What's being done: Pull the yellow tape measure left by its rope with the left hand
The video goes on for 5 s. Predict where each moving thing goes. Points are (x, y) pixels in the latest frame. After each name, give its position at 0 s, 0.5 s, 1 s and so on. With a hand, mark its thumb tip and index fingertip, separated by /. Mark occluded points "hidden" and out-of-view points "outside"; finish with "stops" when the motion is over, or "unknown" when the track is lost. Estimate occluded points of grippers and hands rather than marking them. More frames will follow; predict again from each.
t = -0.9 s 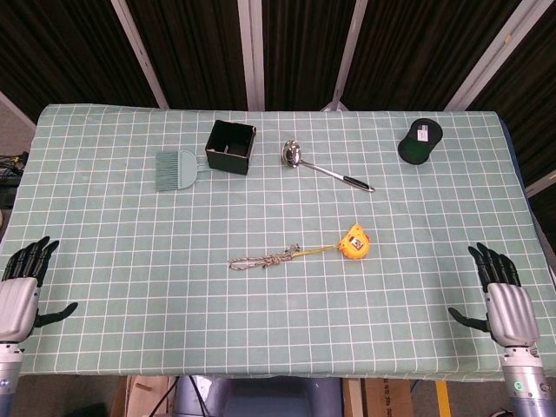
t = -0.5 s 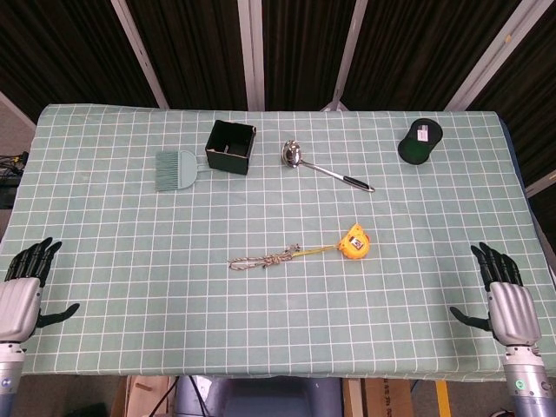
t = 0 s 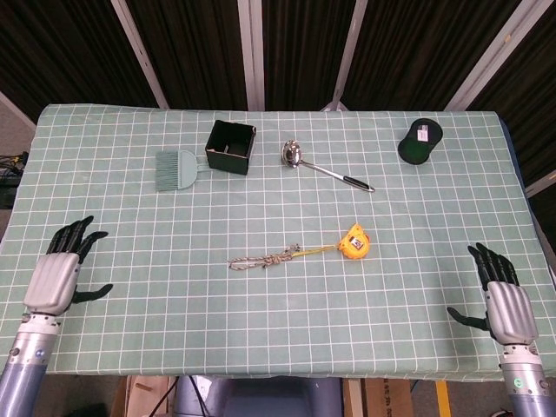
yellow tape measure with rope: (354, 243) (354, 243) (354, 243) (354, 243) (354, 243) (354, 243) (354, 243) (352, 244) (341, 245) (319, 246) (279, 246)
left robot hand: (112, 286)/(107, 234) (181, 258)/(182, 234) (218, 268)/(220, 251) (236, 270)/(239, 256) (240, 272)/(242, 262) (242, 274)/(243, 264) (239, 271)/(241, 265) (235, 266)/(238, 261) (223, 249)/(226, 245) (203, 230)/(206, 226) (166, 214)/(170, 211)

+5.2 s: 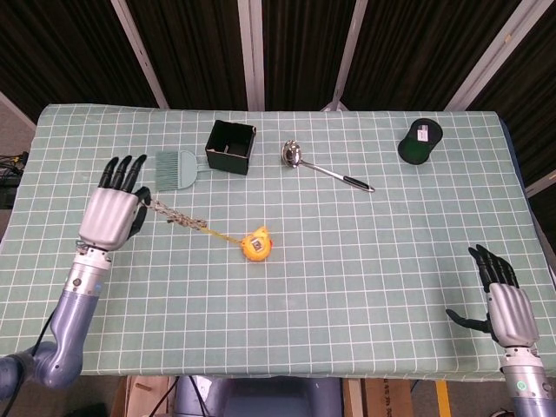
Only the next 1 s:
yellow tape measure with rope: (256, 245) (186, 239) (153, 237)
left robot hand: (144, 207)/(148, 203) (71, 191)/(76, 188) (40, 197)/(43, 189)

